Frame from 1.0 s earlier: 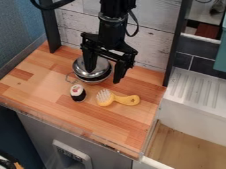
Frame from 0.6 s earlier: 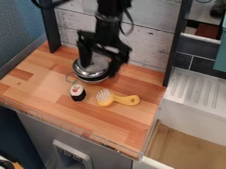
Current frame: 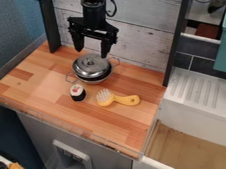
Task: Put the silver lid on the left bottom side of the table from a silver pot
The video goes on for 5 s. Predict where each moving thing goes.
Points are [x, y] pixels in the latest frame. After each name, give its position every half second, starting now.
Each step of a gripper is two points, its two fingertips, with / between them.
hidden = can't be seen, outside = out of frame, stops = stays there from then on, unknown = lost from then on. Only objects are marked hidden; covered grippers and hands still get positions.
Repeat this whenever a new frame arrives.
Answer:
silver lid: [91, 66] [91, 66] [91, 65] [87, 63] [82, 60] [76, 57] [62, 59] [40, 69] [38, 78] [41, 83] [43, 84]
black robot gripper: [79, 51]/[103, 58] [83, 54]/[106, 60] [83, 61]/[103, 66] [81, 63]/[98, 65] [77, 61]/[90, 62] [73, 59]/[83, 59] [60, 61]/[67, 59] [36, 69]/[44, 66] [34, 78]/[43, 75] [36, 83]/[46, 80] [31, 83]/[52, 79]

